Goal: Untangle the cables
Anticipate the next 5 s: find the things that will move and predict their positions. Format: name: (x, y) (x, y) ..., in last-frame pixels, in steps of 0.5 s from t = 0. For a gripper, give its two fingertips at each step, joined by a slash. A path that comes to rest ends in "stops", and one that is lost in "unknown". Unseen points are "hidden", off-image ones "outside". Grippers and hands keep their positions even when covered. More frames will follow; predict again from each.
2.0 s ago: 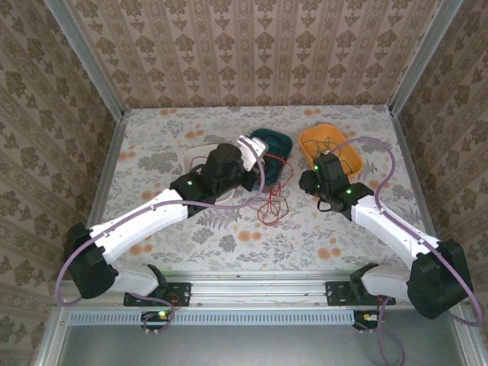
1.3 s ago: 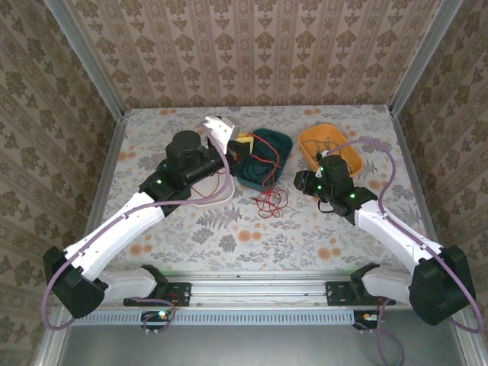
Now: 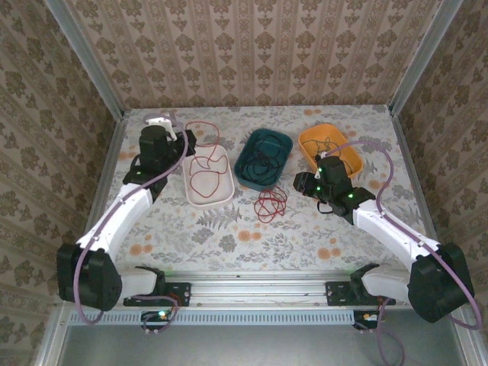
long red cable: (206, 149) (210, 169) (209, 173) stops
long red cable: (270, 205) (270, 205) (270, 205) (270, 205) (270, 205) (269, 203) (266, 188) (240, 157) (223, 159) (207, 160) (200, 166)
short red cable: (272, 204) (272, 204) (272, 204) (272, 204) (272, 204) (274, 204) (278, 207) (287, 204) stops
robot's left gripper: (192, 133)/(192, 133) (192, 167)/(193, 167) (198, 156)/(217, 154) (250, 183)/(265, 189) (258, 189)/(265, 192) (270, 186)/(270, 186) (271, 165)/(271, 165) (220, 123)/(220, 123) (182, 102)/(182, 102) (177, 115)/(177, 115) (194, 151)/(194, 151)
robot's right gripper: (297, 180)/(306, 182) (298, 182)/(307, 184) (298, 183)/(307, 185) (298, 183)/(307, 185) (298, 183)/(307, 185) (283, 188)/(292, 189) (275, 197)/(283, 197) (285, 199)/(294, 200) stops

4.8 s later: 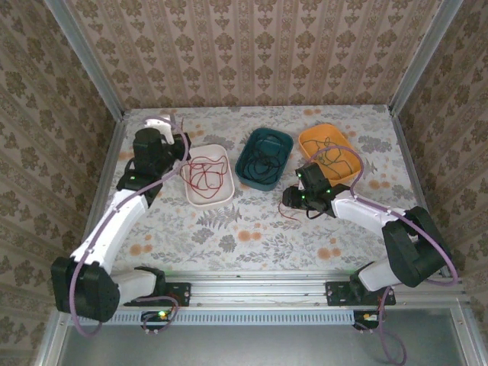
long red cable: (197, 161) (204, 174) (208, 178) stops
short red cable: (291, 204) (291, 204) (291, 204) (293, 204) (294, 203) (296, 203) (296, 204) (296, 205) (296, 205) (298, 207) (301, 209)
robot's left gripper: (186, 134)/(186, 134) (209, 162)/(209, 162) (206, 161)/(222, 159) (210, 156)/(235, 158) (256, 173)/(278, 180) (281, 180)/(301, 189) (287, 181)/(307, 191) (301, 183)/(318, 203) (305, 185)/(317, 204) (300, 189)/(308, 209) (305, 199)/(307, 205)
robot's right gripper: (286, 198)/(295, 200) (286, 199)/(295, 200) (286, 198)/(295, 199) (289, 198)/(298, 199) (279, 208)/(284, 208) (328, 182)/(337, 185) (336, 190)/(345, 194) (336, 191)/(345, 195) stops

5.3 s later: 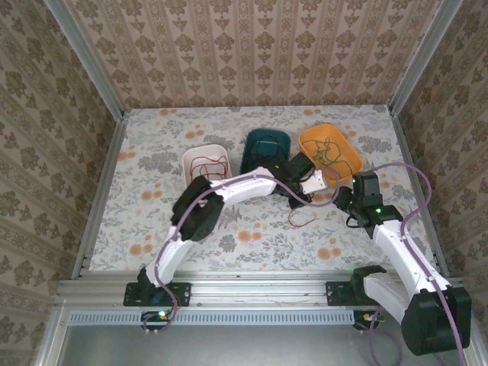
long red cable: (209, 173) (209, 173) (209, 173) (209, 173) (220, 168) (243, 160) (250, 164) stops
long red cable: (208, 178) (208, 178) (208, 178) (208, 178) (219, 172) (241, 163) (249, 168) stops
short red cable: (302, 210) (252, 161) (212, 170) (210, 174) (220, 170) (242, 160) (249, 164) stops
long red cable: (207, 178) (207, 178) (207, 178) (207, 178) (218, 173) (241, 164) (249, 169) stops
white bin: (208, 175) (208, 175) (208, 175) (208, 175) (218, 170) (241, 161) (249, 165) stops
teal bin: (265, 159) (265, 159) (265, 159) (265, 159) (271, 158) (286, 155) (295, 154) stops
orange bin: (330, 155) (330, 155) (330, 155) (330, 155) (331, 155) (336, 155) (342, 154) stops
black cables: (265, 162) (265, 162) (265, 162) (265, 162) (270, 161) (284, 159) (293, 158) stops
green cables: (328, 156) (328, 156) (328, 156) (328, 156) (329, 156) (332, 155) (339, 155) stops
robot's left gripper: (306, 200)/(306, 200) (239, 148)/(240, 148) (188, 159)/(208, 157) (173, 183)/(190, 177) (194, 174)/(197, 173) (223, 168)/(228, 167) (184, 158)/(211, 155) (117, 203)/(143, 192) (133, 181)/(160, 175) (139, 174)/(166, 172) (140, 175)/(167, 172)
robot's right gripper: (338, 195)/(347, 200) (336, 196)/(344, 201) (334, 194)/(342, 199) (333, 194)/(341, 199) (333, 195)/(341, 200) (334, 195)/(343, 200) (343, 192)/(355, 198) (345, 186)/(373, 194) (339, 171)/(366, 175) (332, 168)/(358, 170) (332, 168)/(358, 170)

